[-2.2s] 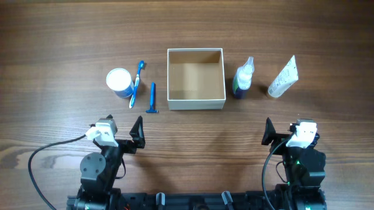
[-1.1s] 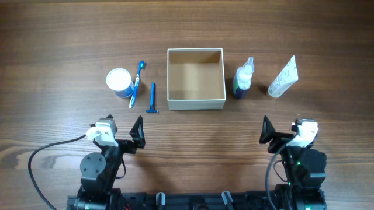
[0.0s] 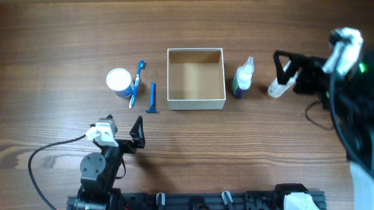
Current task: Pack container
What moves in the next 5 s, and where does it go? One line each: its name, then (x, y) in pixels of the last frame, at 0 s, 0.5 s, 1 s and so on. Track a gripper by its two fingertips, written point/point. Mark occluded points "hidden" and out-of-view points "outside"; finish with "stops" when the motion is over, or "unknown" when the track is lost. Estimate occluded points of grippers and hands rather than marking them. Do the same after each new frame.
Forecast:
clear pump bottle with blue liquid: (243, 79) (243, 79) (243, 79) (243, 79) (243, 79) (243, 79) (227, 72) (219, 70) (213, 71) stops
right gripper: (276, 52)/(313, 57) (245, 63)/(274, 64) (234, 73)/(259, 75) (236, 73)/(255, 75) (237, 73)/(254, 75) (237, 73)/(253, 75) (228, 65)/(242, 70) (215, 63)/(234, 66) (202, 64)/(226, 62) (280, 63)/(307, 68) (278, 71)/(291, 75)

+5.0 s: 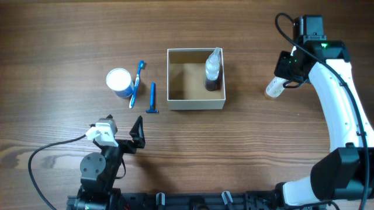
white squeeze tube: (281, 79) (255, 80) (229, 80) (218, 81) (216, 82) stops
round blue jar with white top: (120, 83) (120, 83) (120, 83) (120, 83) (120, 83) (120, 83) (120, 83) (120, 83) (125, 85) (128, 87) (129, 88)
left gripper: (140, 116)/(110, 115) (140, 116)/(110, 115) (140, 116)/(110, 115) (140, 116)/(111, 115) (141, 117)/(111, 116) (141, 118)/(111, 117) (134, 90)/(104, 88) (129, 62)/(100, 59) (131, 69)/(106, 71) (132, 70)/(107, 74) (139, 76)/(113, 78)
right gripper: (278, 71)/(291, 75) (253, 74)/(265, 75) (229, 77)/(239, 76) (233, 77)/(246, 77) (256, 75)/(275, 79) (280, 72)/(304, 82) (276, 74)/(300, 83) stops

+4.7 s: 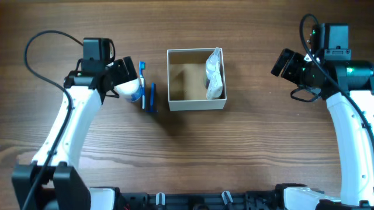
round blue jar with white top: (129, 88) (130, 88) (130, 79) (181, 61) (190, 65) (193, 67) stops
blue and white toothbrush: (143, 85) (143, 85) (143, 85) (143, 85) (143, 85) (143, 85) (140, 87) (141, 88) (172, 75) (177, 79) (177, 79)
left gripper: (132, 67)/(105, 71) (143, 82)/(118, 83) (143, 72)/(118, 72) (195, 60)/(169, 59) (193, 62)/(164, 60) (165, 76)/(137, 79) (143, 86)/(124, 90) (145, 86)/(136, 87) (176, 76)/(167, 75) (185, 78)/(166, 75) (154, 88)/(136, 89)

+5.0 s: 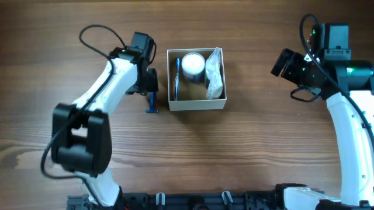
blue razor: (152, 99) (149, 104) (167, 76) (175, 80) (175, 83) (175, 83) (175, 83) (175, 83) (174, 85) stops
left gripper: (154, 88)/(136, 89) (151, 95)/(141, 95) (172, 69)/(163, 68) (184, 66)/(162, 63) (157, 72)/(124, 71) (137, 86)/(102, 86) (142, 113)/(111, 112) (142, 117)/(112, 117) stops
right gripper: (273, 72)/(297, 82) (273, 72)/(297, 82) (273, 72)/(297, 82) (273, 72)/(297, 82) (273, 72)/(297, 82) (273, 72)/(297, 82) (273, 72)/(297, 82) (273, 72)/(297, 82) (275, 89)/(304, 95) (278, 110)/(312, 111) (271, 112)/(305, 114)

